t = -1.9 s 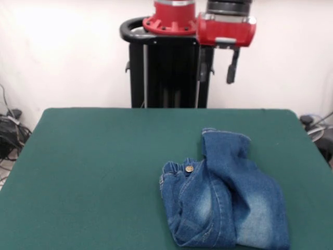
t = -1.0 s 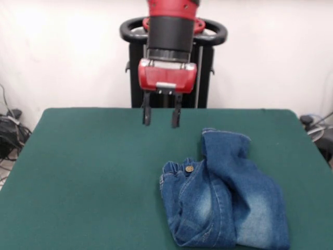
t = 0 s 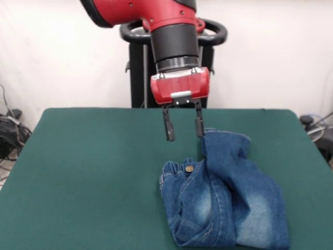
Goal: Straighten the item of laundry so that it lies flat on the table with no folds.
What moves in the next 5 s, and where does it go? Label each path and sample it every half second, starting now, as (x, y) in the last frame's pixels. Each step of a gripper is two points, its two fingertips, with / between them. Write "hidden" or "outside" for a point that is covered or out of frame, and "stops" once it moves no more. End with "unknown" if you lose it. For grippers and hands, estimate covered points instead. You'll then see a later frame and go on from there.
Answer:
gripper: (199, 135)/(178, 138) (206, 142)/(186, 145) (221, 145)/(202, 149) (208, 150)/(189, 153) (196, 152)/(177, 154) (194, 158)/(176, 160) (196, 163)/(179, 166) (196, 168)/(178, 171) (196, 171)/(179, 174) (196, 174)/(181, 177) (192, 177)/(192, 177)

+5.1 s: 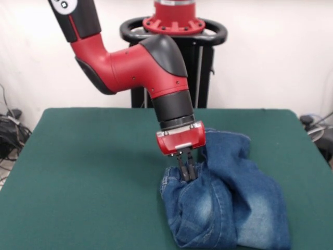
gripper: (193, 178)/(193, 178) (193, 178)/(192, 178) (201, 176)/(185, 180) (201, 175)/(185, 180) (201, 177)/(185, 181) (202, 178)/(185, 182) (197, 178)/(188, 180) (190, 179)/(190, 179) (188, 174)/(188, 174) (163, 125)/(163, 125) (155, 110)/(155, 110)

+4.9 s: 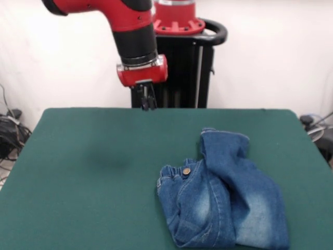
gripper: (152, 108)/(152, 108) (175, 127)/(175, 127) (197, 147)/(197, 147) (205, 150)/(205, 150) (208, 155)/(208, 155) (203, 160)/(203, 160) (198, 162)/(198, 162) (186, 162)/(186, 162) (184, 165)/(178, 166) (183, 163)/(166, 165) (182, 166)/(166, 169)

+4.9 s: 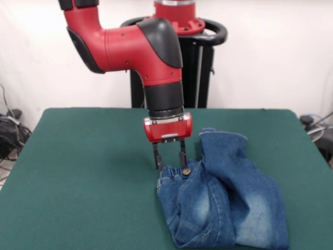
blue denim jeans: (224, 198) (224, 198) (224, 198) (224, 198) (224, 198) (224, 198) (225, 198) (225, 198) (226, 198) (235, 201) (243, 203)
gripper: (182, 164)/(166, 167) (182, 170)/(165, 173) (178, 170)/(162, 172) (163, 174)/(147, 175) (161, 175)/(144, 178) (161, 174)/(145, 178) (164, 173)/(147, 178) (166, 174)/(150, 179) (175, 178)/(158, 183) (192, 185)/(179, 189) (198, 191)/(198, 191)

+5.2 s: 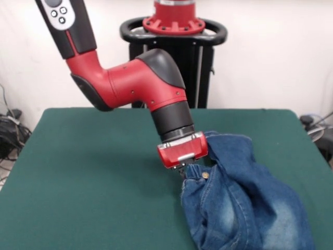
blue denim jeans: (244, 204) (235, 198) (201, 182) (163, 159) (123, 133) (110, 111) (119, 91) (119, 72) (111, 64) (117, 67) (130, 67)
gripper: (197, 191)/(197, 191) (186, 181)/(186, 181) (158, 150)/(158, 150) (131, 120)/(131, 120) (98, 83)/(98, 83) (87, 43)/(87, 43) (86, 6)/(86, 6) outside outside outside outside

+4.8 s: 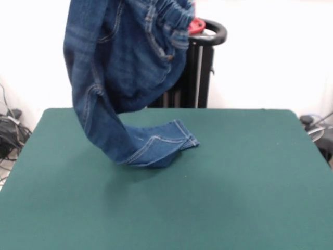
blue denim jeans: (122, 67) (138, 66) (159, 69) (189, 75) (207, 69) (218, 65) (209, 65) (221, 37) (254, 18) (296, 44) (311, 81)

